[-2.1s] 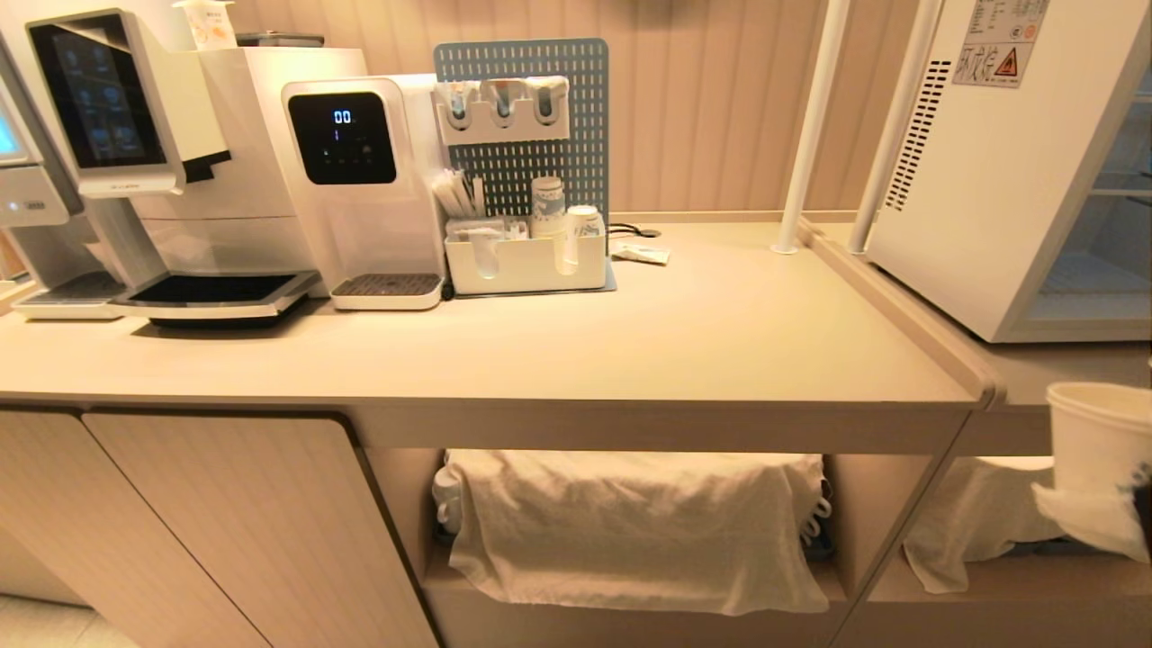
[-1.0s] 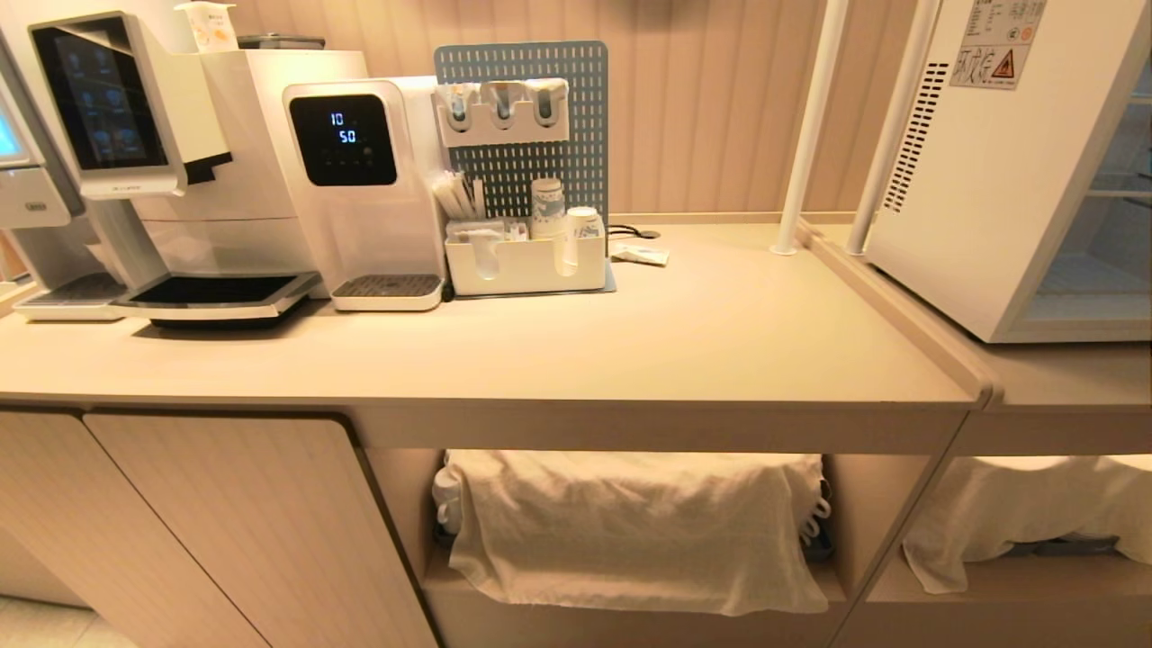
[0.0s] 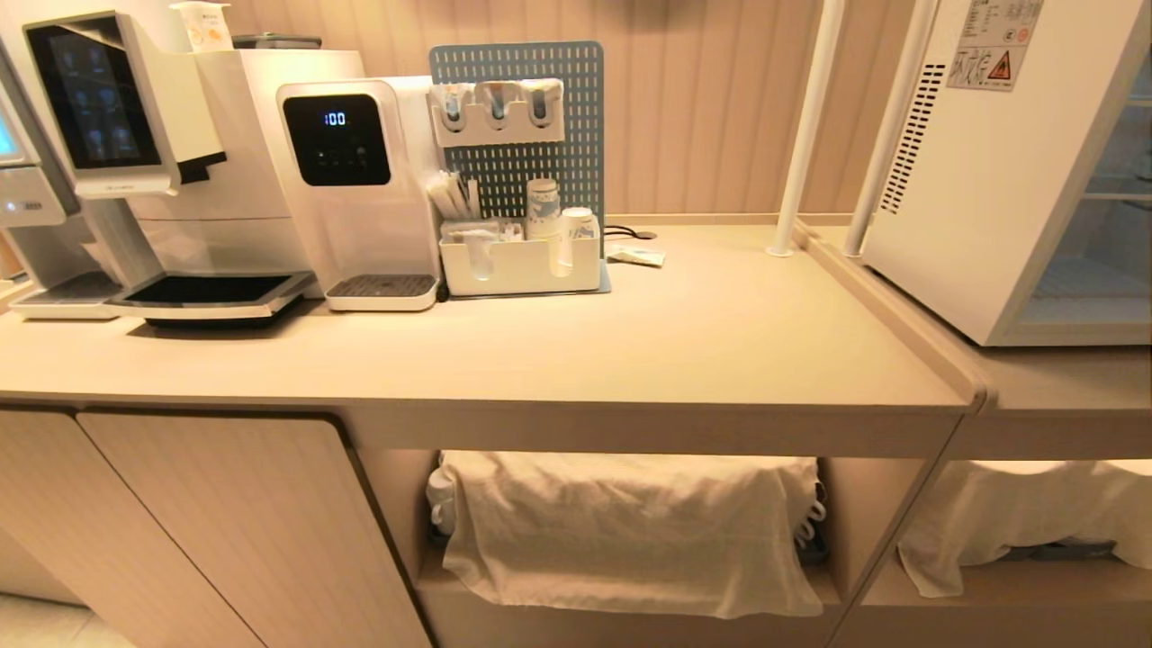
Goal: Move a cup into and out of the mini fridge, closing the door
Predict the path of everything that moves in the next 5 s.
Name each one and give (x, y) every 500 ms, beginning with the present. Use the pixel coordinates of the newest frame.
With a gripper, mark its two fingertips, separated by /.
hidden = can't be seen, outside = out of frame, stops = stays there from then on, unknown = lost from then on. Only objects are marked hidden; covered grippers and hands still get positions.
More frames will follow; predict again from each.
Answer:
glass mini fridge door: hidden hidden (1118, 270) (1107, 254) (1086, 238) (1074, 233) (1086, 264) (1109, 320) stops
robot's right gripper: outside outside outside outside outside outside outside outside outside outside (967, 286)/(1016, 300)

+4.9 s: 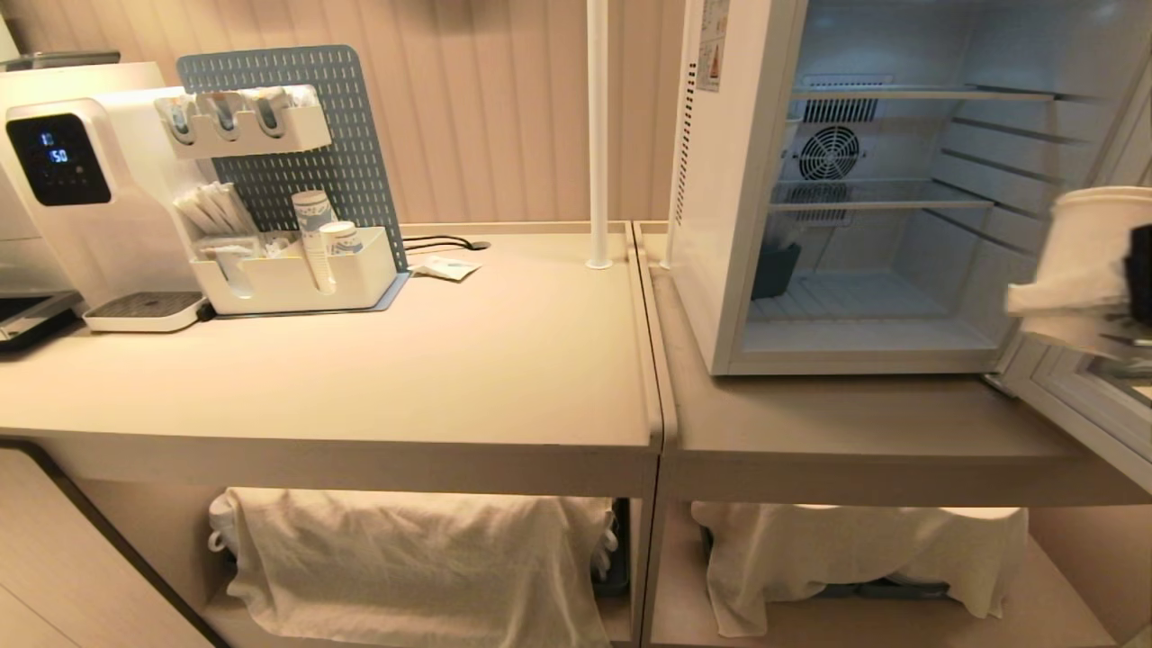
white patterned paper cup: (1096, 263) (969, 258) (926, 262) (905, 268) (883, 279) (870, 282) (857, 282) (849, 280) stops
robot's right gripper: (1003, 297)/(1054, 313) (883, 267)/(926, 270) (872, 283)/(914, 286) (854, 266)/(894, 269) (835, 296)/(872, 297) (822, 288)/(858, 286) (814, 295)/(849, 291) (810, 293)/(844, 290) (803, 291)/(844, 286) (796, 288)/(854, 281) (814, 284)/(868, 277)

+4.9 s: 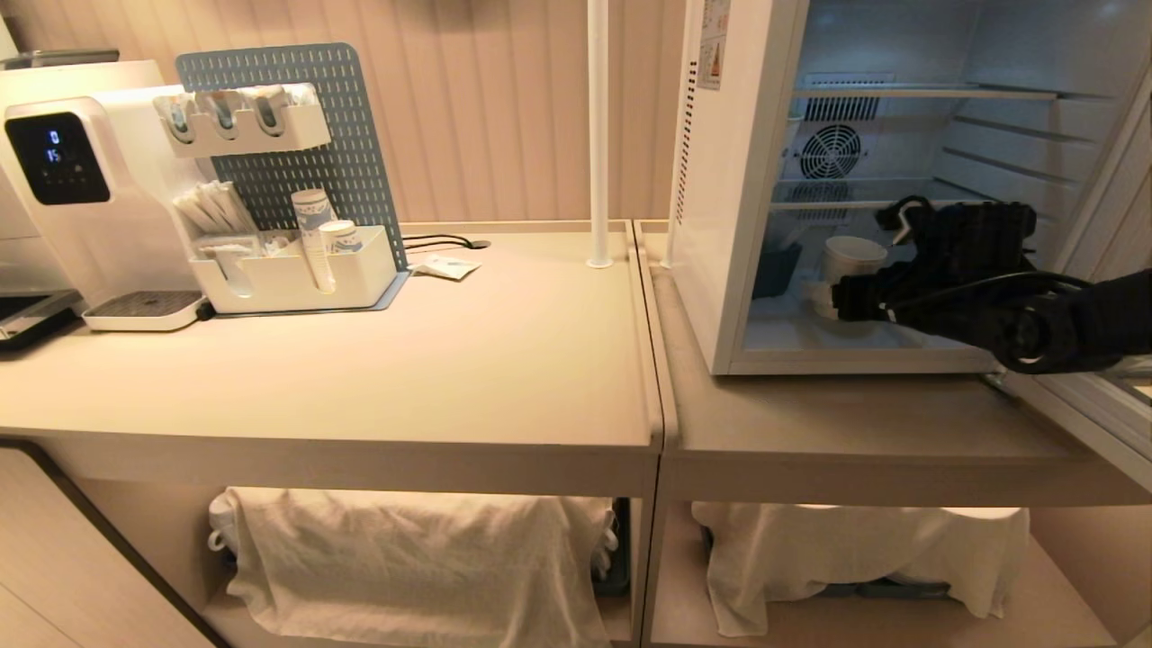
robot's right gripper: (807, 283)/(868, 276) (875, 307)/(877, 306) (957, 323)/(960, 322) (1111, 558)/(1114, 557) outside stops

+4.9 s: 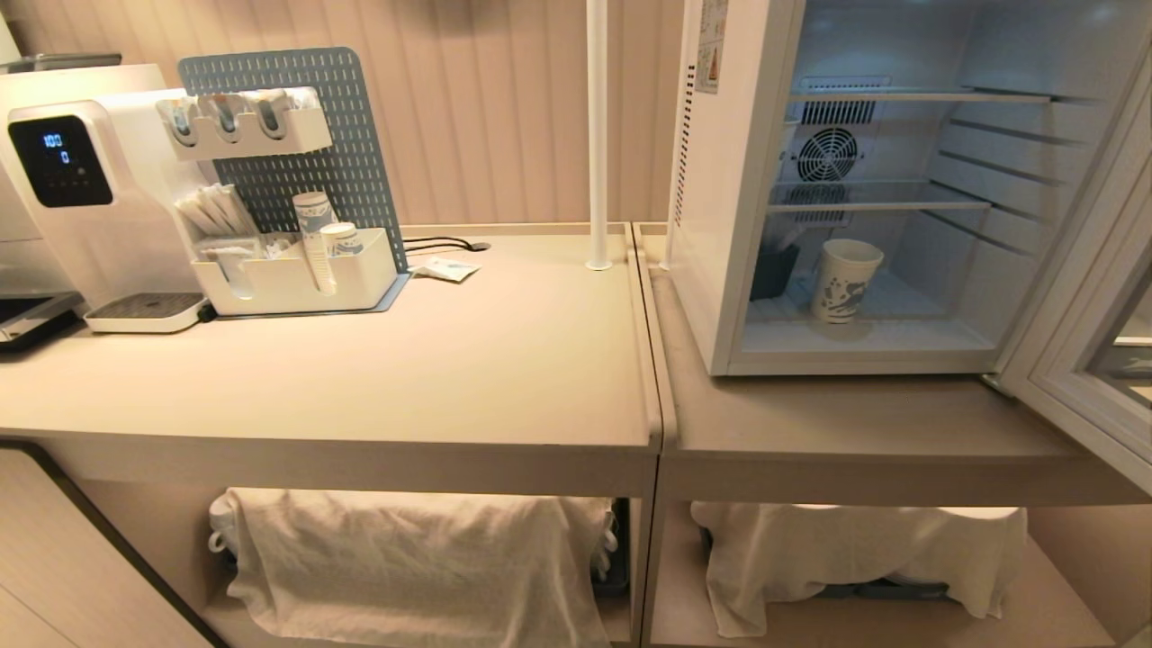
white patterned paper cup: (846, 279) (846, 279) (846, 279) (843, 276) (816, 257) (794, 244) (791, 241) (757, 242) (699, 243) (640, 244) (617, 244)
glass mini fridge door: (1109, 320) (1109, 320) (1109, 320) (1106, 313) (1085, 260) (1070, 229) (1067, 223) (1048, 223) (1016, 222) (960, 221) (931, 221)

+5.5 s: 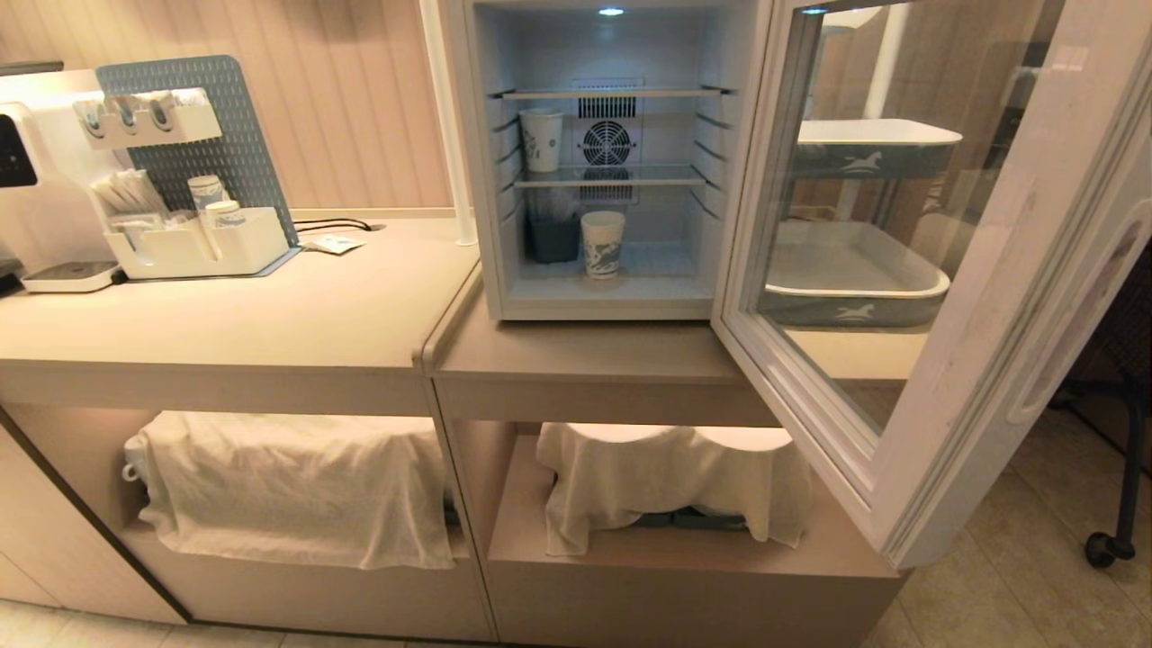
glass mini fridge door: (913, 221) (913, 221) (913, 221) (915, 221) (906, 222) (867, 223) (744, 212) (646, 195) (615, 179) (613, 172) (613, 168)
robot's right gripper: outside outside outside (1128, 199)/(1132, 200) (1026, 188)/(1029, 188) (933, 181)/(936, 182) (798, 155)/(800, 156) (655, 154)/(657, 155) (648, 176)/(651, 176) (640, 193)/(642, 194) (638, 219)/(641, 219)

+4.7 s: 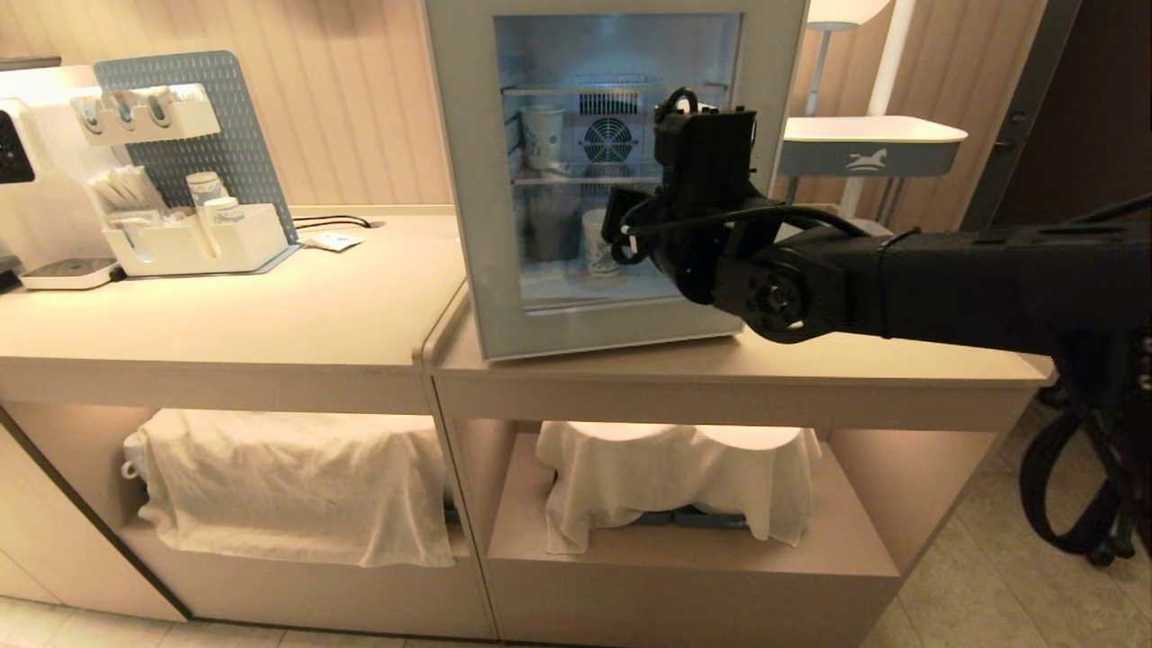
robot's right gripper: (638, 202)/(640, 202) (644, 228)/(646, 228) (650, 258)/(652, 259) (733, 299)/(735, 299) (1149, 393)/outside outside stops

